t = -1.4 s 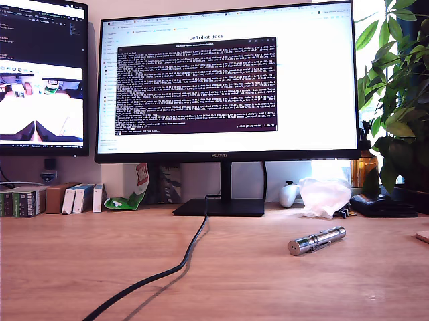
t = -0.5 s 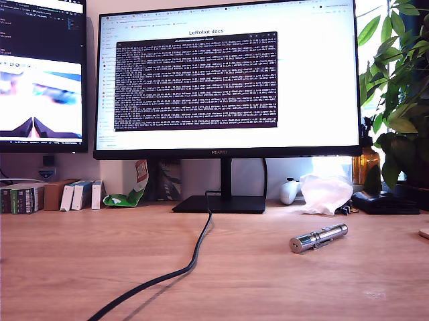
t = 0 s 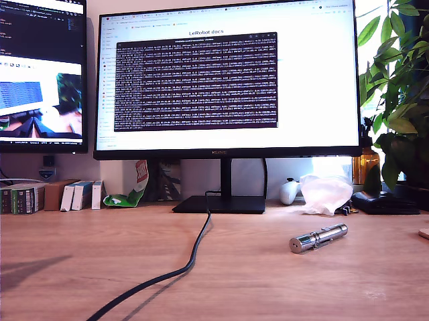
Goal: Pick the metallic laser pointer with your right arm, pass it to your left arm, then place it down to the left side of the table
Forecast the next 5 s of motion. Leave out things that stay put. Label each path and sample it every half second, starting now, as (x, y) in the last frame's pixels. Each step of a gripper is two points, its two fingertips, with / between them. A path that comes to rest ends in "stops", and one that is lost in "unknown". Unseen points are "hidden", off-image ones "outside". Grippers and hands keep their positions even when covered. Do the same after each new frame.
metallic laser pointer: (319, 238) (319, 238) (319, 238) (319, 238) (319, 238) (319, 238) (319, 238) (324, 239) (335, 239) (285, 219) (217, 121)
left gripper: outside outside outside (24, 96)/(25, 93) (24, 96)/(25, 93) (24, 96)/(25, 93) (25, 96)/(26, 93) (25, 96)/(26, 93) (25, 96)/(26, 93) (36, 77)/(37, 73) outside
right gripper: outside outside outside (300, 180)/(307, 183) (270, 182)/(289, 192) (281, 199)/(303, 209) (296, 222)/(320, 233) (292, 241)/(318, 256) (302, 246)/(315, 252) (250, 219)/(257, 223) outside

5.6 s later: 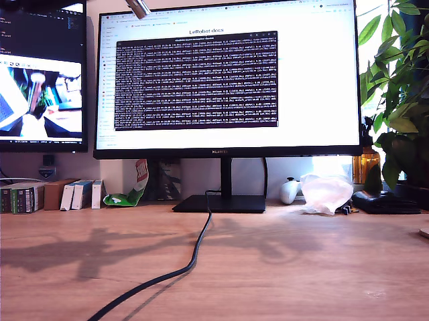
metallic laser pointer: (135, 4) (126, 3) (116, 2) (107, 1) (89, 1) (76, 1) (76, 1) (74, 3) (66, 18) (50, 74) (34, 129)
right gripper: outside outside outside outside outside (224, 38)/(227, 43) (278, 54)/(282, 56) (333, 32)/(337, 34) (377, 56)/(380, 58) outside outside

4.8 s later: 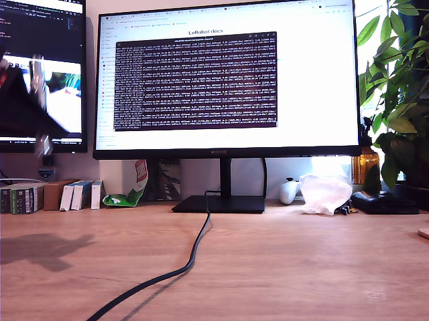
metallic laser pointer: (40, 107) (24, 161) (8, 215) (17, 246) (28, 253) stops
left gripper: (66, 136)/(69, 132) (36, 192)/(38, 185) (5, 248)/(6, 238) (1, 260)/(0, 248) (23, 218)/(25, 213) outside outside outside outside outside outside

